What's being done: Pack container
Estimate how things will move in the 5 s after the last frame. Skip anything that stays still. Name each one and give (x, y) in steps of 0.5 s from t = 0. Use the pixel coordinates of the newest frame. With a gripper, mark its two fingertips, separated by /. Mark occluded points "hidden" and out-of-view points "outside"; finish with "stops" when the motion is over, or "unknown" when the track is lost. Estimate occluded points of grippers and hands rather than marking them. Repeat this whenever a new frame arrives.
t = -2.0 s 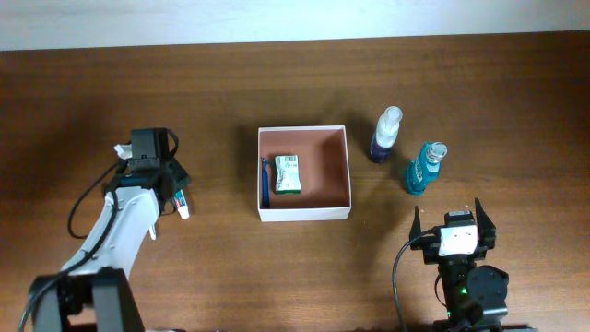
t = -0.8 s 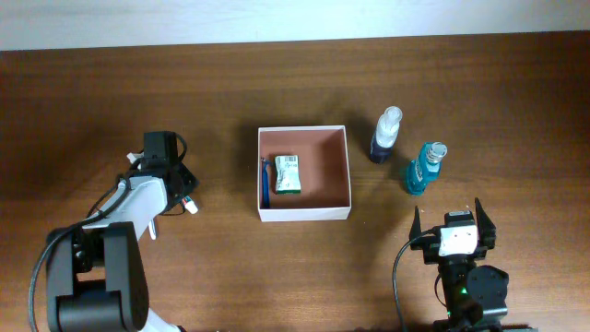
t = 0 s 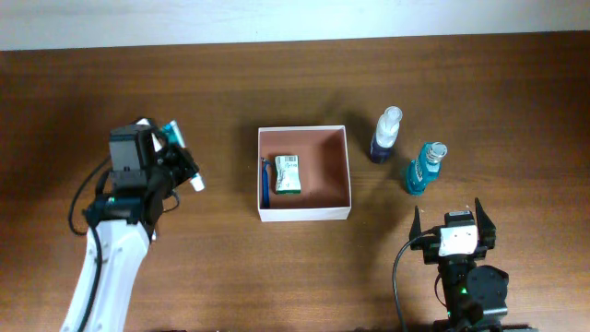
teal and white toothpaste tube: (183, 155) (252, 157) (274, 154) (277, 156) (279, 159) (278, 165) (277, 168) (276, 170) (275, 175) stops
robot's left gripper: (184, 155)/(190, 151) (256, 155)/(259, 154) (275, 150)/(278, 150) (283, 148)/(286, 148) (280, 158)/(283, 158) (276, 165)/(279, 165) (276, 166)/(279, 166) (272, 165)/(275, 165) (270, 165)/(277, 165) (273, 155)/(278, 155) (180, 167)/(186, 165)

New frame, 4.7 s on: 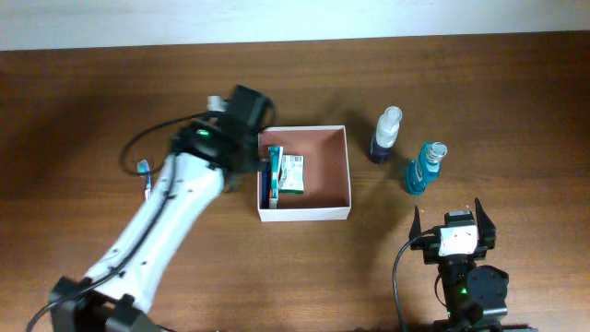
robot's left gripper: (231, 157)/(237, 156) (147, 173)/(152, 170) (126, 211)/(130, 208) (132, 230)/(136, 226) (137, 235)/(140, 232) (146, 227)/(146, 227) (150, 225)/(150, 225) (155, 221)/(155, 221) (145, 211)/(156, 203) (141, 198)/(158, 185) (148, 203)/(162, 192)

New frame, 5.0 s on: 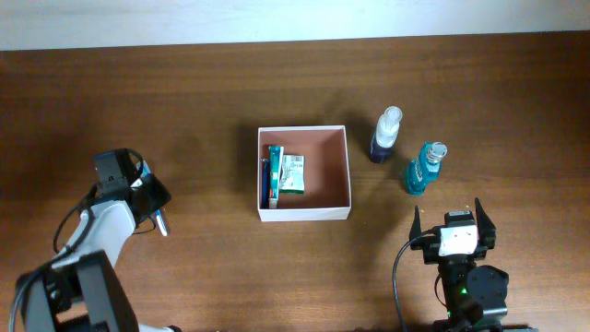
blue and white toothbrush: (154, 196) (154, 196) (154, 196) (152, 197) (153, 200) (153, 201) (154, 203) (159, 198) (187, 167) (226, 148) (269, 147)
robot's left gripper: (147, 202)/(161, 191) (151, 203)/(161, 195) (152, 201)/(158, 196) (153, 200)/(156, 197) (154, 201)/(156, 200) (155, 206)/(158, 204) (155, 208)/(159, 204) (160, 207)/(161, 206) (162, 167)/(163, 166) (236, 141)/(238, 141) (271, 146)/(273, 146)

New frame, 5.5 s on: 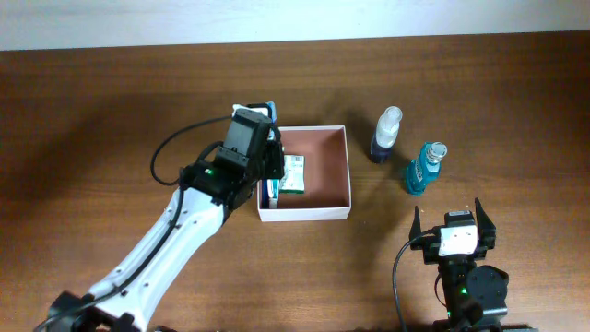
blue and white toothbrush: (271, 149) (273, 158) (275, 162) (276, 168) (276, 171) stops
robot's left gripper: (271, 149)/(272, 149) (274, 156)/(275, 156) (276, 159)/(278, 159) (277, 162)/(279, 162) (277, 164)/(278, 164) (276, 165)/(278, 165) (276, 166)/(278, 166) (275, 165)/(279, 165) (238, 141)/(250, 139) (141, 158)/(185, 138) (138, 158)/(182, 138)

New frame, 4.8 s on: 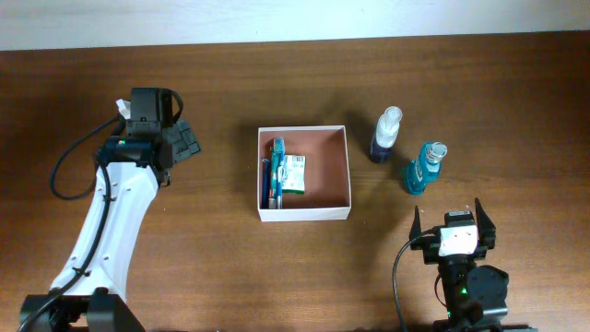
robot's right gripper: (419, 208)/(469, 202) (419, 208)/(469, 202) (389, 218)/(433, 202) (397, 222)/(443, 198) (433, 164)/(491, 162) (430, 137)/(486, 137) (417, 136)/(468, 134) (400, 110)/(445, 108) (371, 104)/(413, 110) (373, 110)/(407, 116) (377, 112)/(401, 115)

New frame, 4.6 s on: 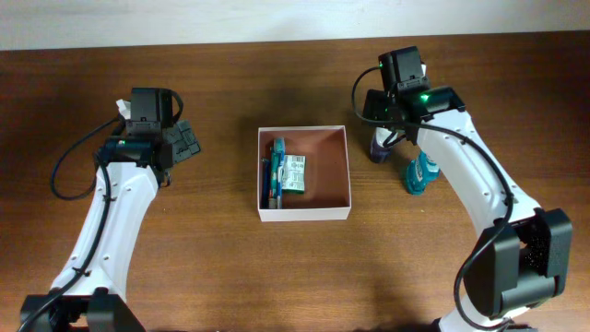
dark blue bottle with white top: (385, 135) (385, 135) (385, 136) (384, 137) (388, 139) (384, 124) (357, 128) (345, 129) (338, 139) (332, 142) (332, 148)
robot's right gripper: (373, 110)/(407, 116) (377, 112)/(401, 115) (383, 115)/(396, 116) (384, 116)/(396, 117) (386, 120)/(398, 120) (388, 99)/(401, 99) (350, 96)/(364, 93) (338, 103)/(352, 100) (332, 116)/(345, 113) (326, 119)/(339, 117) (325, 127)/(337, 125)

